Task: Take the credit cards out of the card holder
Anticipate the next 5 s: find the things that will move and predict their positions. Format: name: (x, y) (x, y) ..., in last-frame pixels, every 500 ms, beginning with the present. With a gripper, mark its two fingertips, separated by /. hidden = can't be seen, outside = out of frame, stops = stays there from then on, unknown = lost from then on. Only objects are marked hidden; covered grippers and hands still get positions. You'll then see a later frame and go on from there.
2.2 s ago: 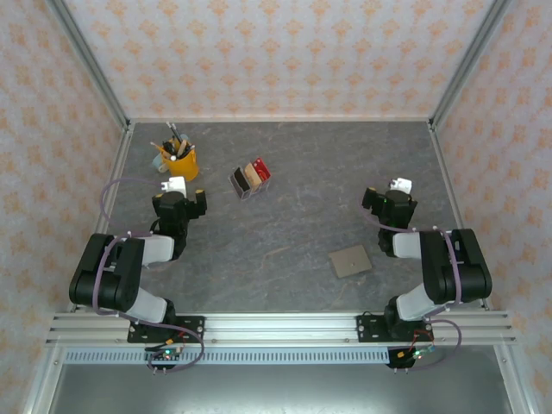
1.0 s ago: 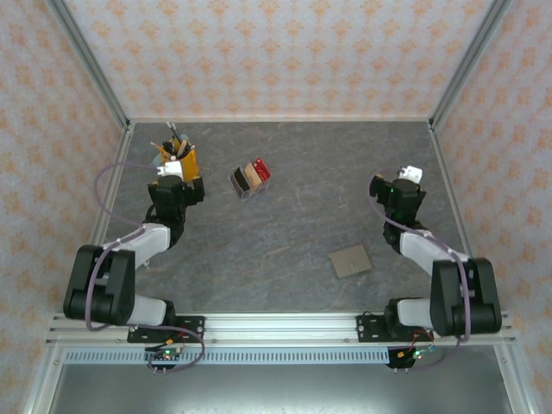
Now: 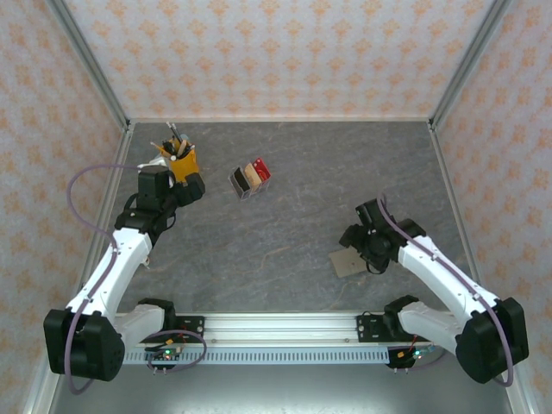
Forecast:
grey card holder: (350, 260) (345, 257) (310, 226) stops
robot's left gripper: (166, 192)/(195, 180) (181, 195)/(208, 183) (218, 208)/(243, 198) (269, 213)/(289, 209) (291, 217)/(307, 213) (296, 228)/(308, 225) (299, 231)/(304, 228) (301, 224)/(303, 223) stops
robot's right gripper: (348, 243)/(370, 259) (339, 247)/(359, 260) (305, 217)/(324, 223) (323, 215)/(339, 224) (321, 218)/(331, 226) (318, 219)/(326, 226) (315, 217)/(322, 223) (319, 218)/(333, 226) (310, 218)/(322, 224) (310, 219)/(320, 224) (319, 223)/(320, 224)

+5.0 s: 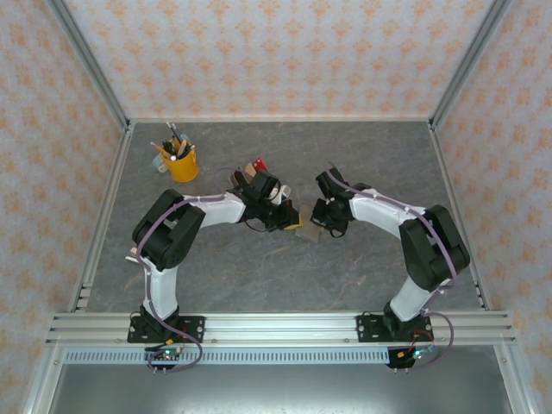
grey card holder: (310, 223) (306, 223) (303, 224) (304, 221) (306, 217) (302, 219) (303, 221) (306, 222) (304, 222) (302, 221) (298, 220)
robot's left gripper: (299, 224)/(300, 224) (289, 223)/(301, 218) (267, 219)/(292, 211) (255, 216)/(281, 208) (244, 211)/(270, 201) (249, 211)/(273, 201) (279, 216)/(293, 212) (288, 218)/(294, 216) (291, 220)/(295, 219) (298, 220)/(305, 217) (305, 218)/(312, 215)
robot's right gripper: (319, 223)/(321, 224) (323, 225)/(331, 229) (320, 226)/(326, 229) (322, 222)/(323, 222) (307, 206)/(309, 206) (318, 210)/(319, 210) (340, 218)/(341, 218) (340, 221)/(341, 222) (339, 223)/(340, 223) (334, 224)/(335, 224) (327, 224)/(328, 224)

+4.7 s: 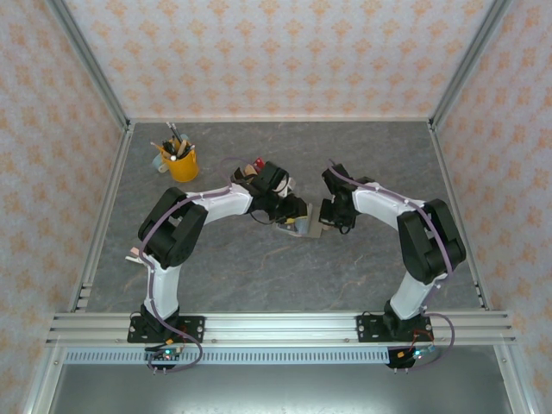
grey card holder: (301, 221) (297, 220) (293, 220) (292, 221) (292, 220) (290, 220) (290, 220) (289, 223) stops
robot's left gripper: (300, 219)/(307, 216) (305, 221)/(313, 217) (304, 222)/(309, 220) (302, 224)/(309, 221) (302, 221)/(303, 220) (282, 215)/(283, 215) (265, 214)/(272, 211) (261, 222)/(266, 220) (265, 224)/(269, 222) (272, 228)/(276, 225) (269, 231)/(274, 228)
robot's right gripper: (329, 223)/(330, 224) (327, 222)/(329, 223) (329, 209)/(336, 211) (317, 213)/(323, 216) (313, 209)/(316, 210) (301, 211)/(304, 212) (290, 214)/(295, 215) (286, 222)/(291, 223) (288, 222)/(293, 222) (295, 221)/(303, 223) (296, 225)/(304, 226)

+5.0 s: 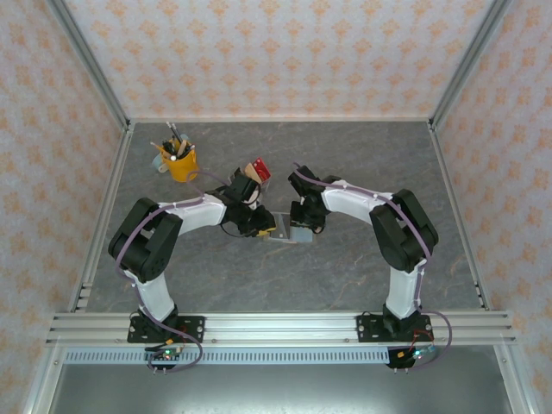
robot's left gripper: (269, 231)/(274, 228) (272, 231)/(278, 228) (277, 230)/(282, 227) (284, 228)/(290, 224) (299, 226)/(305, 222) (289, 224)/(295, 220) (289, 223)/(294, 220) (289, 225)/(294, 222) stops
robot's right gripper: (296, 225)/(304, 226) (296, 225)/(304, 227) (297, 225)/(303, 227) (297, 224)/(304, 225) (315, 209)/(322, 212) (309, 214)/(314, 216) (306, 222)/(311, 223) stops

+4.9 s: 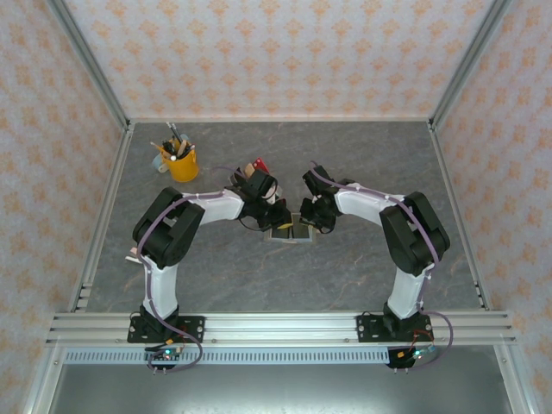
black credit card: (300, 226) (289, 224) (273, 214) (273, 202) (273, 190) (267, 189) (253, 181) (243, 176) stops
robot's left gripper: (291, 224)/(291, 224) (283, 220)/(284, 220) (266, 209)/(267, 209) (266, 190)/(266, 189) (264, 186)/(264, 186) (240, 199)/(251, 191) (190, 213)/(216, 197) (188, 215)/(215, 201) (190, 216)/(216, 201) (194, 217)/(220, 202) (222, 220)/(248, 209)
robot's right gripper: (305, 223)/(309, 224) (305, 223)/(309, 224) (298, 206)/(308, 210) (279, 190)/(288, 203) (276, 183)/(279, 193) (275, 188)/(275, 188) (256, 182)/(256, 182) (245, 171)/(245, 171) (243, 172)/(247, 171) (254, 182)/(266, 182) (289, 212)/(300, 217)

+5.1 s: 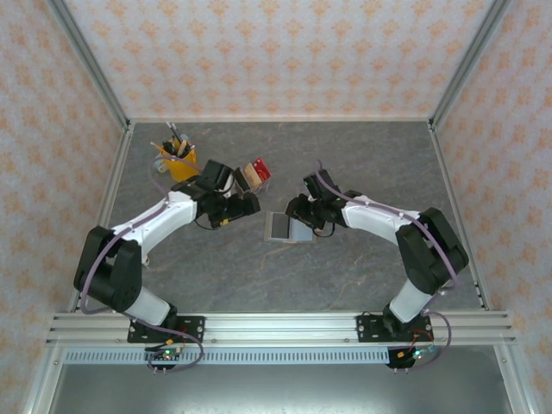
robot's left gripper: (231, 220)/(256, 210) (258, 219)/(272, 214) (269, 219)/(274, 217) (271, 222)/(273, 221) (271, 222)/(273, 221) (268, 223)/(272, 221) (268, 223)/(272, 222) (268, 223)/(271, 222) (268, 223)/(271, 222) (267, 224)/(271, 223) (268, 219)/(273, 217)
robot's right gripper: (289, 213)/(299, 218) (288, 214)/(293, 218) (289, 220)/(293, 222) (290, 221)/(293, 223) (290, 222)/(291, 222) (298, 221)/(298, 221) (292, 221)/(297, 224) (290, 224)/(294, 226) (288, 225)/(290, 226) (294, 224)/(294, 224) (296, 221)/(296, 221)

